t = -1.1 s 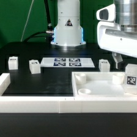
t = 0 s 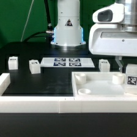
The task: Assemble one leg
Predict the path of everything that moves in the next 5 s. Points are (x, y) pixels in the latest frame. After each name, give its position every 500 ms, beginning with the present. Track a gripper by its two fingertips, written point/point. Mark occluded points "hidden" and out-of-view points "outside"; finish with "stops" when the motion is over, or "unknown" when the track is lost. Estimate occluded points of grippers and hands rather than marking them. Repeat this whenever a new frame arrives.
gripper: (127, 73)/outside (126, 73)/outside (131, 72)/(136, 76) (134, 72)/(134, 76) (135, 70)/(135, 79) (128, 70)/outside (123, 70)/outside (117, 74)/outside (124, 75)/outside (124, 74)/(136, 76) (126, 73)/(131, 77)

